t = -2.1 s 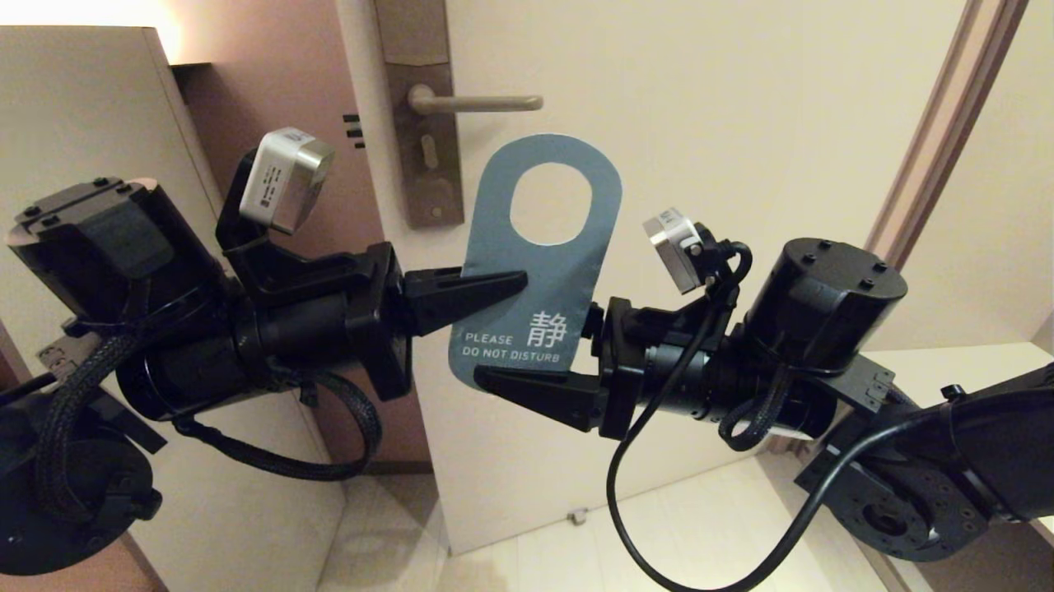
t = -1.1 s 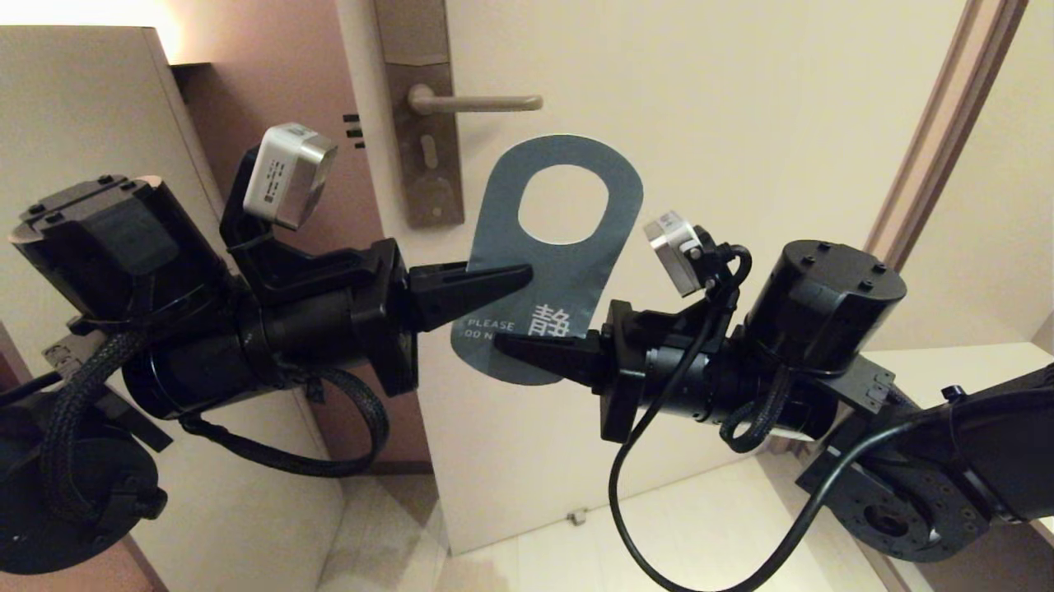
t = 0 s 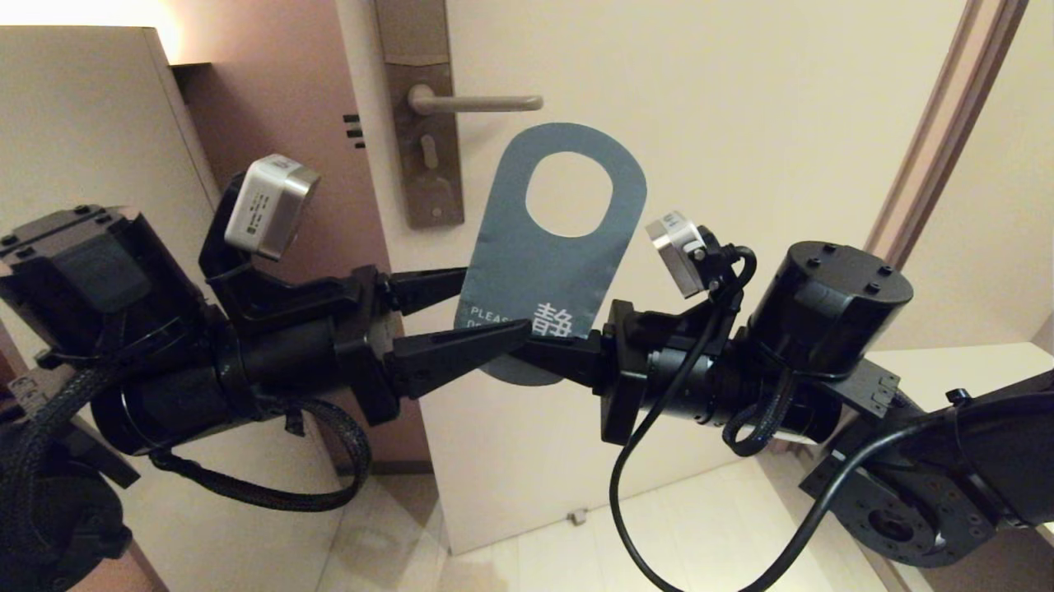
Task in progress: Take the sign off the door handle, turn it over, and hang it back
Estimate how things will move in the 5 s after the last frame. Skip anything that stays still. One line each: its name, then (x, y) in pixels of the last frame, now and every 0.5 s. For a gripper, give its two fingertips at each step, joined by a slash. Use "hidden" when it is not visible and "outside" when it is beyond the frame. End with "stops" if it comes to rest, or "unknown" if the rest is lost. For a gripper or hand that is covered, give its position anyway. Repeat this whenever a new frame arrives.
blue do-not-disturb door sign: (552, 253) (581, 253) (629, 244) (684, 237) (770, 246) (828, 253) (887, 251) (922, 271) (968, 304) (1015, 363) (1041, 449)
robot's left gripper: (489, 278)/(524, 328) (399, 266)/(434, 315) (355, 298)/(357, 300) (304, 309)/(305, 310) (239, 387)/(241, 387) (149, 460)/(151, 460) (76, 564)/(79, 564) outside outside outside outside
robot's right gripper: (495, 336)/(496, 335) (517, 325)/(519, 323) (570, 314)/(571, 313) (624, 295)/(625, 294) (712, 295)/(714, 294) (767, 295)/(769, 295) (818, 297)/(820, 297) (830, 308)/(832, 308) (894, 349)/(896, 349) (951, 395)/(954, 395) (1016, 470)/(1019, 470)

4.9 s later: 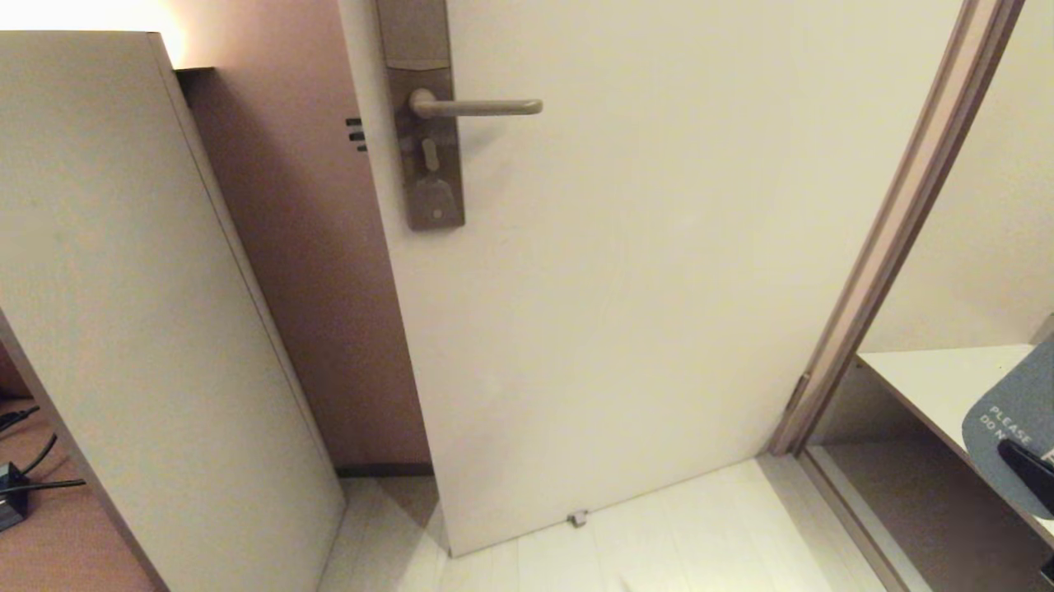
blue do-not-disturb door sign: (1041, 418) (1041, 523) (1044, 576) hidden hidden hidden hidden hidden hidden hidden hidden
robot's right gripper: (1003, 442)/(1006, 442) (1040, 558)/(1043, 557) outside outside stops

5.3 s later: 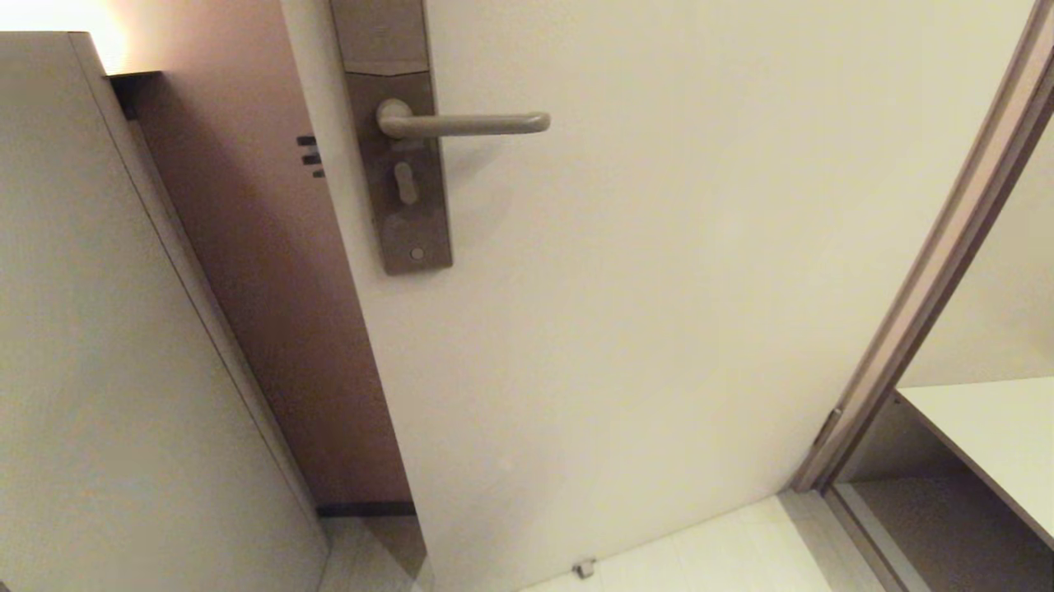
blue do-not-disturb door sign: hidden hidden hidden hidden hidden hidden hidden (1039, 352) (1004, 253) (942, 188) (848, 160)
robot's right gripper: outside outside outside outside outside outside outside (1041, 379)/(1044, 378) (954, 311)/(955, 310) (857, 286)/(858, 285) (772, 258)/(773, 256)

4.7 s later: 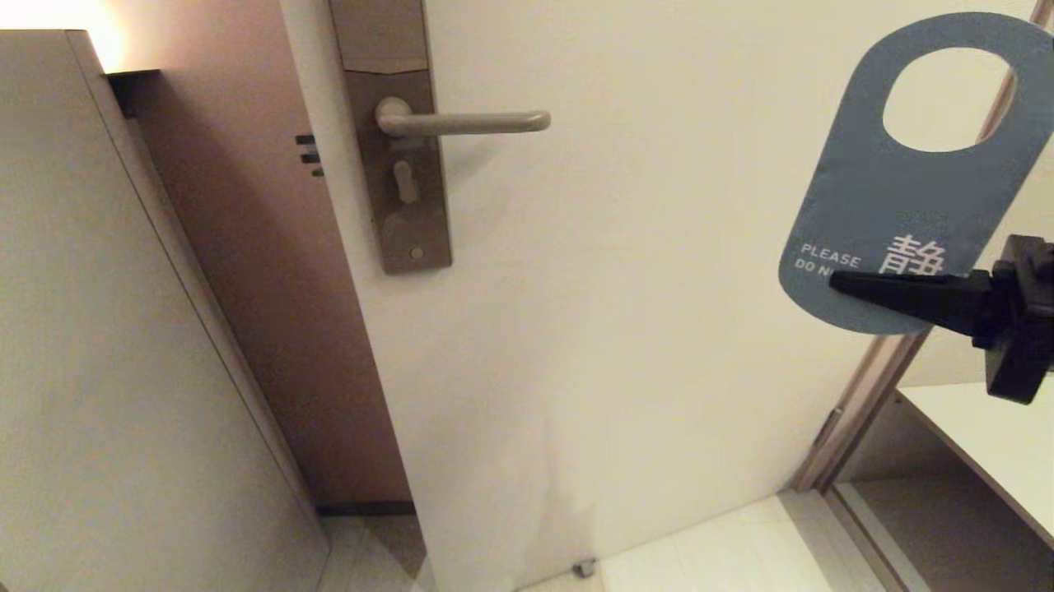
blue do-not-disturb door sign: (916, 174) (814, 153) (720, 142) (645, 135) (604, 136) (601, 145) (601, 152) (602, 154) (592, 158) (581, 162) (567, 166)
robot's right gripper: (831, 273)/(832, 272) (745, 251)/(747, 250) (677, 239)/(679, 238) (620, 221)/(623, 220) (598, 215)/(601, 213) (593, 214)/(595, 213) (603, 218)/(605, 217) (602, 215)/(604, 214) (592, 218)/(594, 217) (584, 221)/(586, 220) (573, 224)/(575, 223)

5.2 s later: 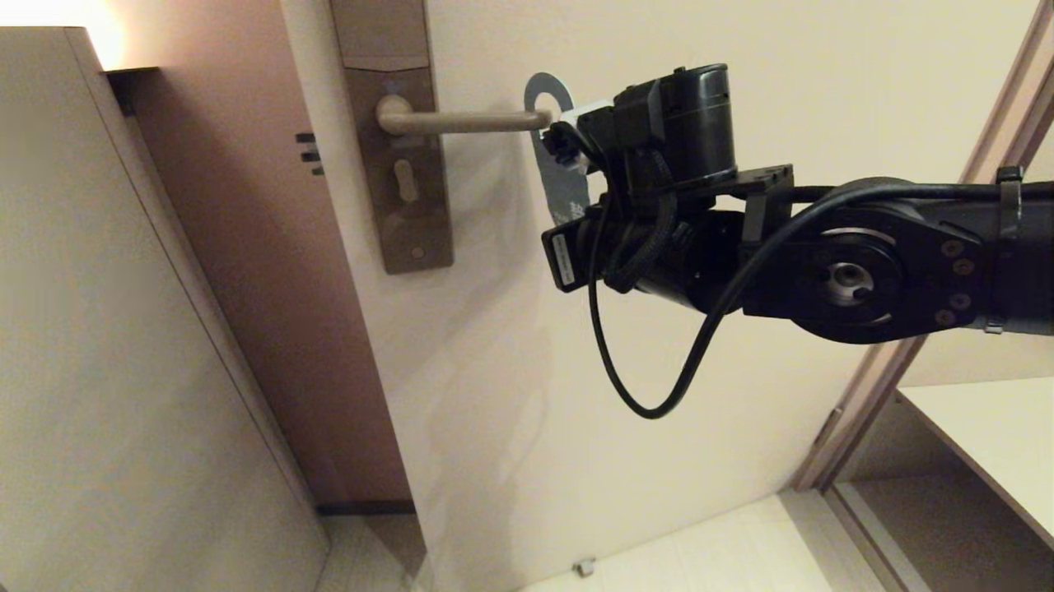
blue do-not-disturb door sign: (560, 168) (542, 176) (527, 173) (517, 167) (504, 170) (484, 183) (454, 190) (440, 195) stops
robot's right gripper: (565, 227)/(568, 226) (551, 237)/(554, 236) (535, 232)/(537, 231) (528, 231)/(531, 230) (515, 236)/(518, 235) (497, 248)/(501, 247) (464, 248)/(467, 247) (453, 254)/(457, 253) (431, 264)/(481, 251) (435, 284)/(524, 256) (456, 259)/(569, 228)

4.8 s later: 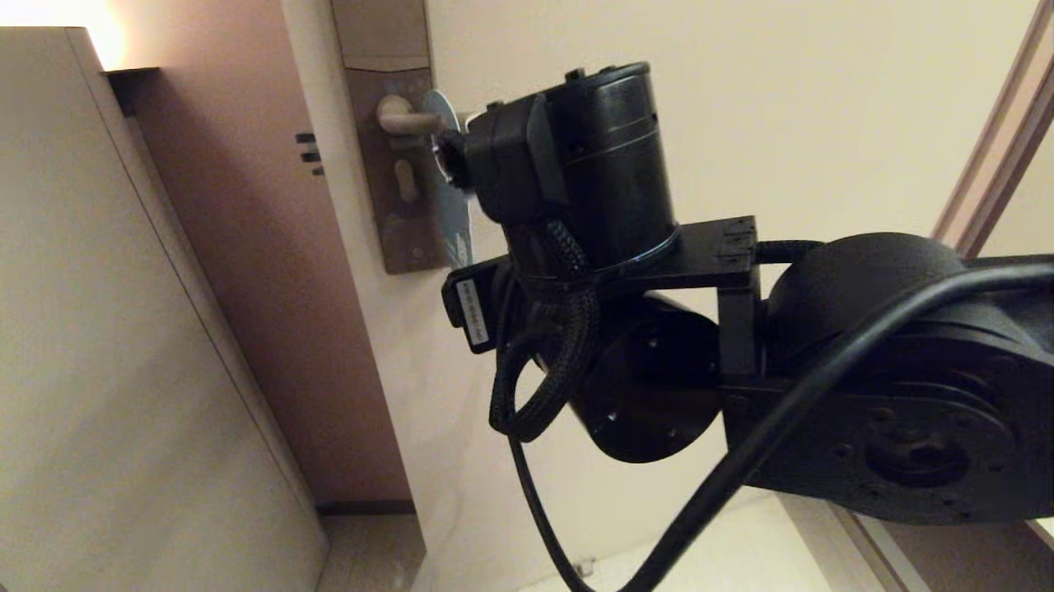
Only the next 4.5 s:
robot's right gripper: (449, 270)/(554, 239) (460, 253)/(578, 222) (518, 236)/(529, 233) (497, 232)/(500, 232) (483, 231)/(485, 231) (465, 205)/(467, 205) (450, 192)/(452, 191) (415, 190)/(418, 189) (393, 196)/(396, 196) (369, 203)/(371, 203)

